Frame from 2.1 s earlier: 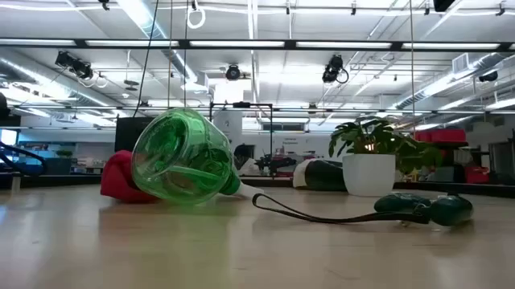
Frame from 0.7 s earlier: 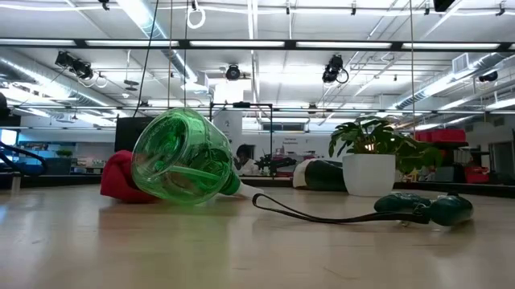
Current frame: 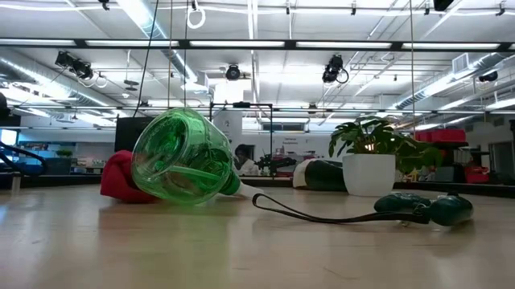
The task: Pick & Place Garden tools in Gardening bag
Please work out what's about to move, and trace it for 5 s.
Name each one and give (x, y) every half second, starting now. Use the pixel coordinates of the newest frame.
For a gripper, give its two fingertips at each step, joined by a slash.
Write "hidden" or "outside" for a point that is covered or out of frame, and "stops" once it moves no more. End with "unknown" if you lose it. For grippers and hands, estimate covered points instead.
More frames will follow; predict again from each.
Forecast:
robot's right gripper: outside outside outside (375, 34)/(381, 37) (373, 93)/(382, 94) (374, 136)/(387, 135) (371, 154)/(386, 153) (370, 164)/(385, 163) (370, 172)/(385, 172) (371, 173)/(386, 174) (375, 173)/(382, 174)

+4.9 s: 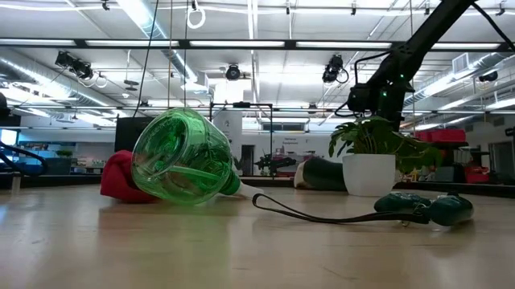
beige and green canvas gardening bag: (336, 173) (336, 173) (337, 172) (339, 169) (327, 157) (313, 139) (290, 126) (268, 114) (245, 101) (232, 114) (229, 126)
robot's right gripper: (374, 173)/(384, 174) (378, 174)/(378, 174) (377, 161)/(377, 161) (370, 134)/(370, 134) (348, 120)/(348, 120) (325, 102)/(325, 102) (308, 83)/(308, 83) (297, 63)/(297, 63) (271, 63)/(271, 63) (256, 77)/(256, 77) (248, 91)/(249, 91)

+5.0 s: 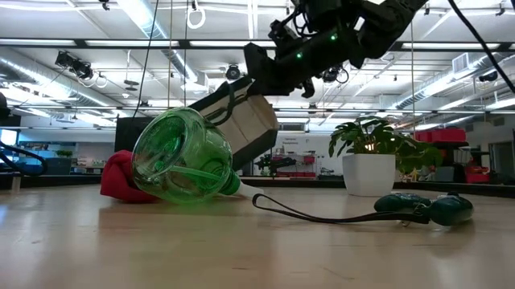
beige and green canvas gardening bag: (229, 126) (229, 136) (229, 146) (232, 147) stops
robot's right gripper: (248, 91)/(249, 91) (251, 103)/(251, 103) (258, 118)/(258, 118) (261, 126)/(261, 126) (257, 130)/(258, 130) (260, 134)/(261, 134) (263, 131)/(266, 131) (265, 135)/(275, 135) (273, 143)/(285, 142) (286, 112)/(295, 113) (285, 55)/(292, 61)

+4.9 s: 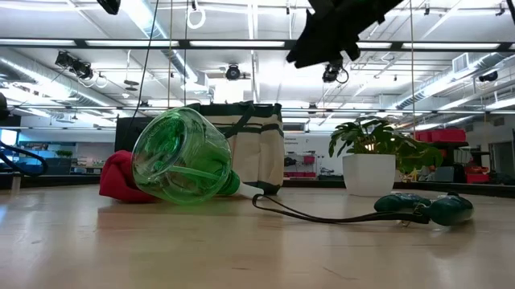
robot's left gripper: outside outside (182, 48)/(182, 46) (200, 70)/(200, 69) (212, 84)/(212, 82) (209, 89)/(208, 88) (205, 92)/(204, 91) (206, 94)/(206, 93) (208, 102)/(207, 101) stops
robot's right gripper: (288, 60)/(295, 65) (276, 50)/(283, 57) (271, 64)/(277, 71) (267, 66)/(274, 73) (266, 65)/(272, 72) (250, 82)/(256, 88) (238, 100)/(245, 104) (242, 106)/(249, 110) stops

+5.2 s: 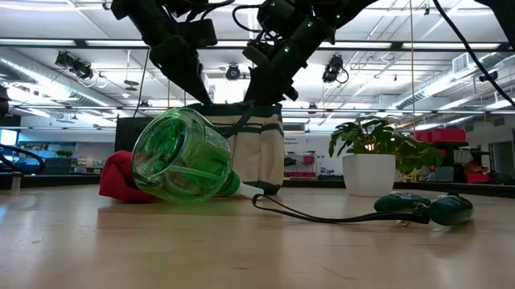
robot's left gripper: (209, 104)/(208, 104) (207, 105)/(206, 104) (208, 125)/(207, 125) (208, 126)/(207, 126) (207, 126)/(207, 126) (208, 124)/(207, 124) (209, 118)/(207, 121) (210, 120)/(209, 122) (208, 122)/(208, 122) (205, 117)/(205, 117) (199, 112)/(199, 112)
robot's right gripper: (243, 107)/(250, 111) (244, 108)/(251, 112) (243, 122)/(250, 125) (241, 128)/(248, 131) (246, 131)/(246, 131) (246, 131)/(247, 131) (245, 130)/(245, 130) (245, 130)/(245, 130) (246, 130)/(246, 130) (251, 133)/(251, 133) (259, 137)/(259, 137)

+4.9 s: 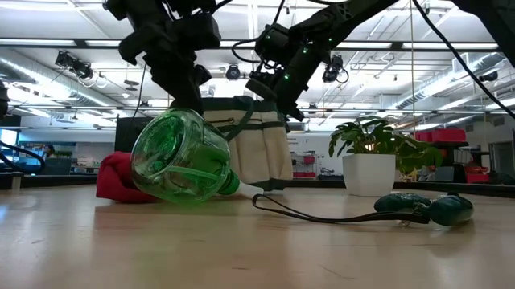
robot's left gripper: (200, 113)/(200, 113) (194, 110)/(194, 110) (203, 115)/(202, 115) (209, 118)/(209, 118) (211, 118)/(211, 117) (213, 118)/(211, 116) (218, 108)/(215, 105) (212, 87)/(209, 83) (198, 86)/(193, 78) (190, 85)/(185, 76) (188, 81)/(182, 72)
robot's right gripper: (258, 137)/(258, 137) (263, 139)/(263, 139) (262, 138)/(262, 138) (258, 137)/(259, 137) (257, 136)/(259, 137) (255, 135)/(258, 137) (253, 124)/(260, 128) (257, 102)/(264, 107) (258, 100)/(265, 106) (283, 82)/(287, 93) (326, 71)/(329, 86)

